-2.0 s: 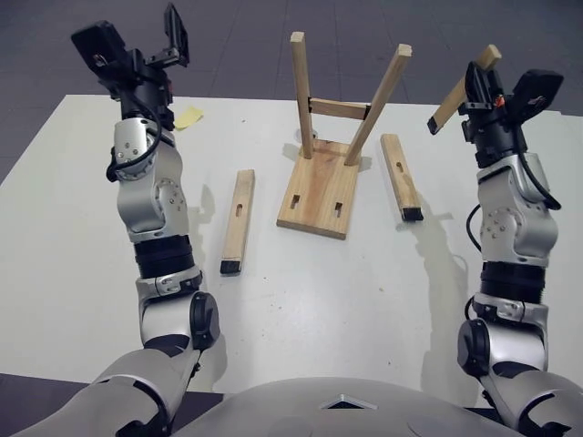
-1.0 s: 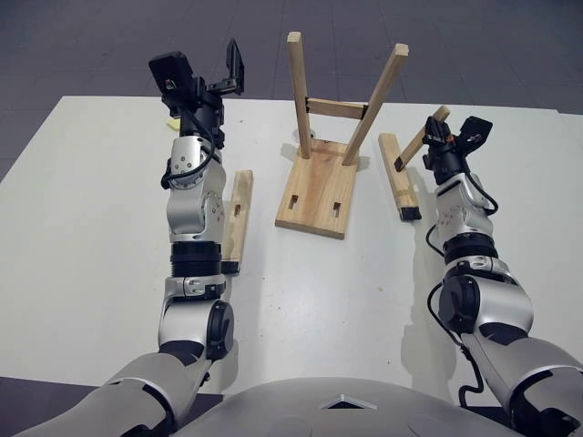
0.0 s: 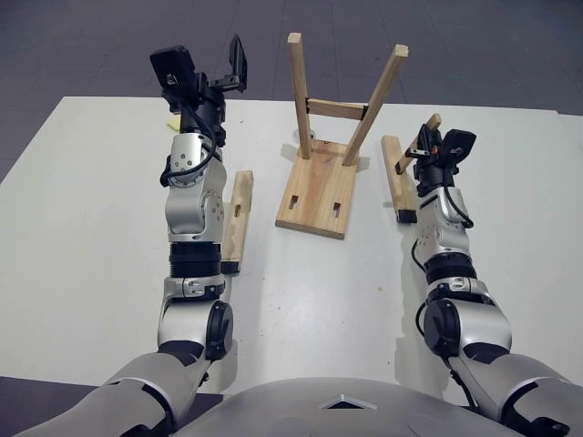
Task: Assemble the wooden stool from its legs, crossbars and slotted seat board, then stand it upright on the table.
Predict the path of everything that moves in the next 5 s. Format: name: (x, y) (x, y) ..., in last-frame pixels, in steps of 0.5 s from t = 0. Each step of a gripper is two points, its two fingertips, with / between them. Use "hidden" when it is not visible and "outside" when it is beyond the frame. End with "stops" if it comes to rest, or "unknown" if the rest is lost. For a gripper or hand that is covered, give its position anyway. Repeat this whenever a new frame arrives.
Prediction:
short wooden crossbar: (418, 145) (415, 150) (415, 154) (415, 160) (414, 169) (413, 173) (412, 174) (415, 175) (418, 180) (415, 183) (414, 183)
slotted wooden leg: (399, 179) (398, 183) (399, 186) (400, 193) (401, 204) (401, 208) (401, 208) (401, 208) (403, 211) stops
left gripper: (173, 49)/(237, 34) (172, 48)/(236, 33) (171, 49)/(236, 34) (170, 49)/(233, 33) (166, 52)/(229, 36) (163, 52)/(225, 35) (161, 50)/(222, 32) (160, 53)/(220, 35) (162, 56)/(222, 40) (156, 66)/(215, 48) (142, 91)/(200, 70)
right gripper: (424, 125)/(438, 129) (418, 134)/(432, 138) (417, 137)/(432, 140) (412, 147)/(434, 150) (403, 167)/(441, 170) (412, 117)/(468, 118) (433, 20)/(509, 20) (429, 36)/(503, 35) (410, 76)/(474, 73) (412, 96)/(477, 92) (388, 203)/(442, 194)

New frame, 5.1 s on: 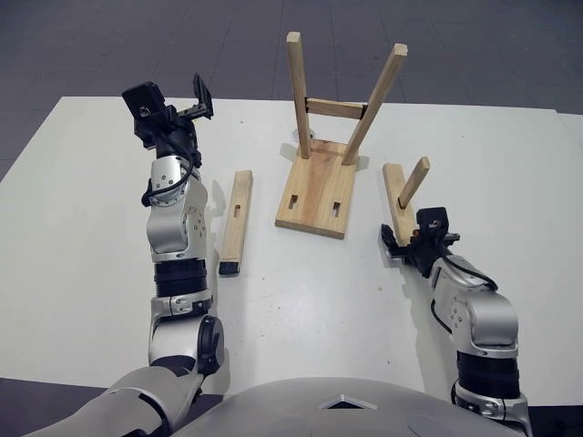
short wooden crossbar: (414, 183) (424, 183) (425, 180) (422, 180) (458, 205) (444, 194) (518, 77) (537, 6) (472, 3) (432, 9) (433, 16)
slotted wooden leg: (403, 214) (404, 214) (409, 212) (412, 211) (421, 208) (410, 208) (484, 105) (508, 43) (456, 41) (399, 44) (391, 54)
left gripper: (139, 96)/(197, 74) (150, 110)/(205, 92) (161, 118)/(214, 102) (164, 130)/(217, 114) (164, 137)/(216, 120) (164, 137)/(216, 121) (208, 62)/(239, 50) (265, 12)/(286, 5) (342, 0)/(371, 0) (331, 0)/(359, 0) (315, 0)/(339, 0)
right gripper: (383, 225)/(435, 215) (397, 219)/(423, 211) (401, 214)/(423, 208) (404, 217)/(425, 209) (404, 230)/(437, 221) (411, 231)/(434, 223) (475, 131)/(503, 125) (496, 66)/(528, 58) (455, 56)/(487, 38) (422, 75)/(445, 53) (415, 89)/(437, 68)

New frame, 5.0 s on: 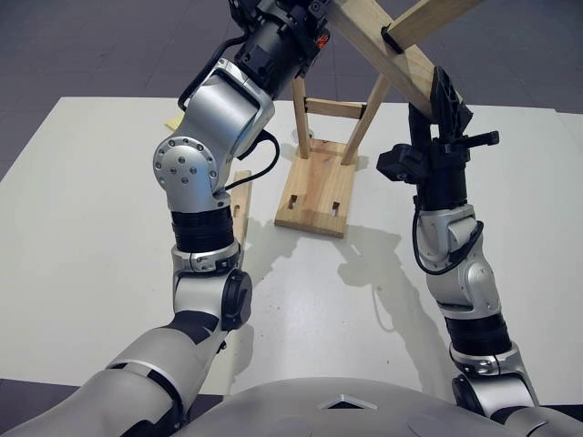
short wooden crossbar: (434, 15) (430, 27) (383, 60) (333, 94) (290, 127) (297, 153) (313, 169) (318, 175) stops
slotted wooden leg: (392, 53) (376, 68) (332, 89) (285, 111) (245, 132) (253, 149) (266, 153) (272, 156) stops
left gripper: (316, 0)/(340, 0) (305, 0)/(333, 0) (269, 25)/(296, 22) (232, 52)/(256, 45) (202, 79)/(224, 68) (220, 100)/(243, 92) (246, 105)/(269, 101) (256, 105)/(280, 103) (253, 93)/(287, 89) (251, 81)/(293, 75) (240, 113)/(280, 110)
right gripper: (416, 87)/(438, 66) (402, 106)/(421, 87) (387, 139)/(418, 121) (373, 172)/(417, 156) (359, 204)/(413, 188) (346, 218)/(398, 199) (340, 202)/(391, 185) (328, 203)/(377, 184) (325, 200)/(372, 181) (322, 197)/(367, 178) (330, 192)/(377, 175)

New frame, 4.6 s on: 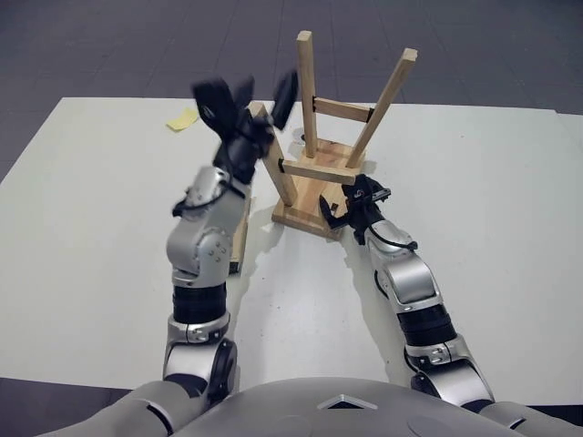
slotted wooden leg: (237, 221) (233, 222) (229, 222) (225, 222) (242, 154) (259, 86) (276, 18) (291, 23) (292, 27) (298, 27) (382, 47)
left gripper: (251, 77)/(294, 71) (236, 126)/(275, 124) (221, 175)/(257, 176) (206, 224)/(238, 229) (223, 149)/(260, 158) (239, 75)/(282, 88) (256, 0)/(304, 17) (273, 13)/(311, 42) (274, 18)/(310, 48) (279, 13)/(316, 51) (219, 25)/(268, 49)
right gripper: (321, 196)/(366, 177) (333, 191)/(381, 174) (345, 187)/(397, 171) (357, 182)/(412, 168) (355, 121)/(402, 112) (353, 61)/(392, 56) (351, 0)/(383, 0) (334, 0)/(366, 0) (332, 0)/(363, 0) (343, 0)/(371, 0) (418, 4)/(445, 8)

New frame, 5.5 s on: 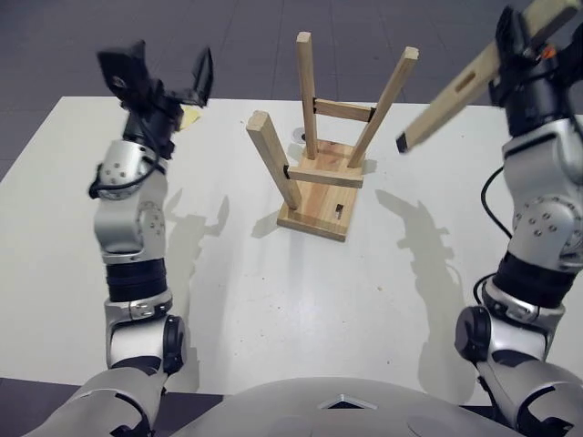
short wooden crossbar: (324, 178) (313, 176) (308, 174) (319, 175) (339, 174) (358, 173) (370, 172) (370, 172) (371, 169) stops
slotted wooden leg: (274, 159) (265, 156) (261, 153) (272, 156) (290, 159) (309, 163) (321, 166) (325, 166) (327, 162) stops
slotted wooden leg: (486, 72) (410, 165) (397, 170) (404, 167) (412, 164) (421, 161) (425, 159) (421, 159) (421, 156) stops
wooden stool seat with two legs attached: (336, 152) (335, 152) (334, 152) (338, 152) (345, 149) (351, 147) (354, 146) (350, 145) stops
left gripper: (141, 42)/(208, 47) (156, 115)/(210, 107) (159, 112)/(212, 102) (159, 113)/(212, 103) (172, 112)/(226, 102) (185, 110)/(239, 101) (193, 109)/(248, 100) (194, 104)/(251, 94) (191, 90)/(250, 79) (179, 94)/(236, 79) (175, 98)/(230, 81)
right gripper: (508, 8)/(534, 18) (429, 118)/(448, 129) (421, 127)/(440, 136) (428, 122)/(446, 132) (432, 121)/(451, 128) (435, 119)/(455, 124) (433, 118)/(455, 122) (421, 124)/(448, 127) (416, 122)/(464, 128) (469, 46)/(527, 48) (488, 6)/(552, 8)

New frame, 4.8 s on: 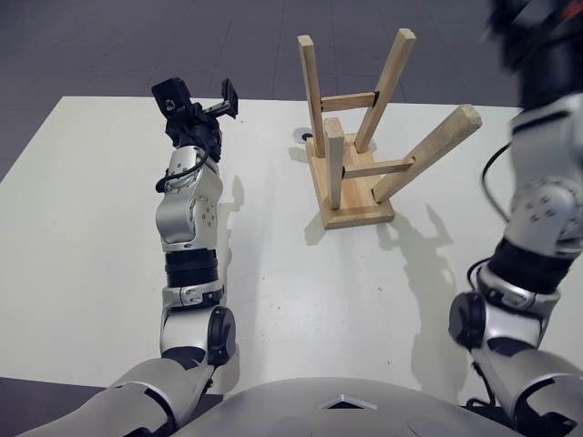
short wooden crossbar: (377, 168) (369, 168) (361, 167) (369, 166) (369, 166) (364, 167) (357, 168) (357, 168) (357, 168) (365, 154) (376, 164)
slotted wooden leg: (334, 163) (326, 160) (319, 158) (325, 156) (326, 156) (320, 154) (313, 152) (313, 152) (313, 152) (357, 117) (382, 135)
slotted wooden leg: (426, 153) (421, 154) (416, 155) (420, 156) (419, 156) (414, 159) (408, 162) (408, 162) (408, 162) (394, 177) (390, 192)
wooden stool seat with two legs attached: (351, 143) (349, 143) (347, 142) (354, 141) (355, 141) (354, 142) (354, 143) (354, 143) (354, 143) (337, 118) (352, 122)
left gripper: (171, 96)/(227, 78) (180, 101)/(235, 86) (189, 106)/(243, 94) (153, 112)/(211, 98) (185, 121)/(251, 118) (172, 150)/(230, 139) (144, 185)/(188, 158) (158, 170)/(203, 148) (159, 170)/(204, 148) stops
right gripper: (501, 0)/(565, 0) (468, 16)/(533, 20) (436, 31)/(502, 41) (548, 63)/(566, 82) (492, 115)/(539, 131) (479, 82)/(535, 100) (488, 27)/(544, 48) (400, 117)/(454, 124) (410, 132)/(441, 141) (424, 161)/(453, 168) (404, 184)/(421, 204)

